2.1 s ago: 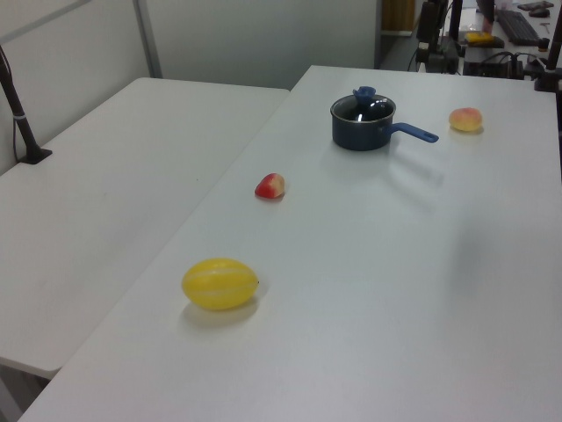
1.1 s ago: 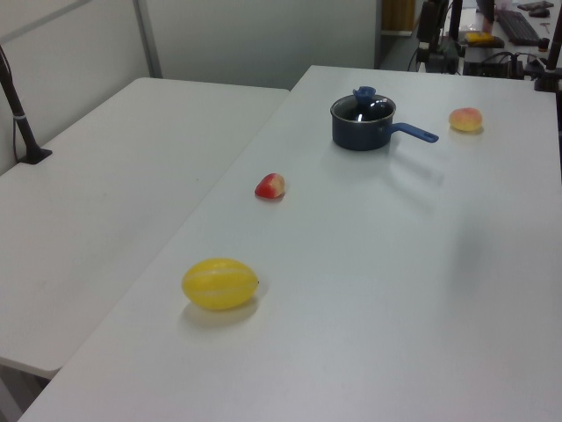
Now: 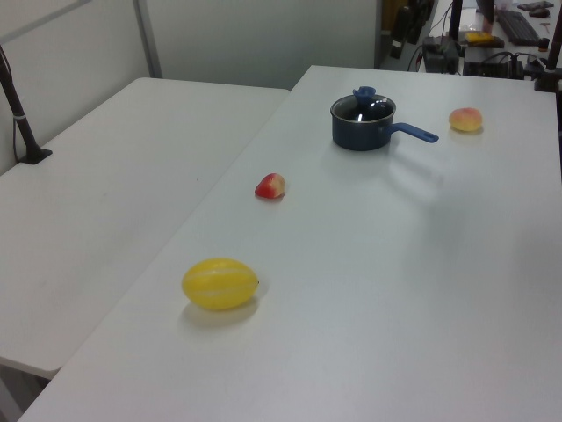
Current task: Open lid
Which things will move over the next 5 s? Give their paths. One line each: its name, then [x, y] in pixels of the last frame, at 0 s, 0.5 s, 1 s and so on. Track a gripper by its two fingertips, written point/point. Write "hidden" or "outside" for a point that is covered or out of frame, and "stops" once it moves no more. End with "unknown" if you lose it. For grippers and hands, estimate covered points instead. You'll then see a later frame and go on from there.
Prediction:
glass lid with blue knob: [363, 106] [363, 106] [363, 106] [363, 106] [363, 106] [363, 106] [363, 106] [363, 106] [363, 106] [363, 94] [373, 71]
gripper: [410, 43]/[393, 57] [402, 37]/[373, 45] [391, 46]/[360, 50] [377, 64]/[348, 68] [371, 84]/[344, 91] [372, 85]/[345, 93] [373, 85]/[347, 95] [375, 89]/[349, 99] [371, 94]/[353, 101] [370, 83]/[352, 90] [378, 51]/[360, 59]

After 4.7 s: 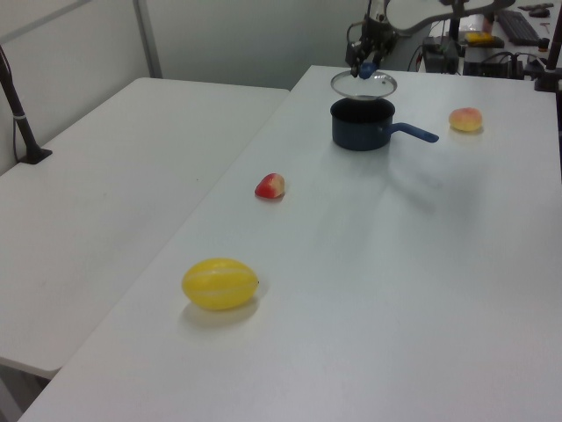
glass lid with blue knob: [364, 83] [380, 62] [415, 86] [434, 124] [433, 165] [419, 202] [410, 222] stops
gripper: [373, 69]/[354, 76] [386, 44]/[369, 52] [413, 68]/[404, 79] [426, 109]/[425, 121] [423, 147]/[423, 161] [413, 181]/[408, 195] [412, 205]/[405, 220] [416, 204]/[403, 225] [419, 162]/[404, 183] [443, 91]/[423, 106] [451, 58]/[434, 70]

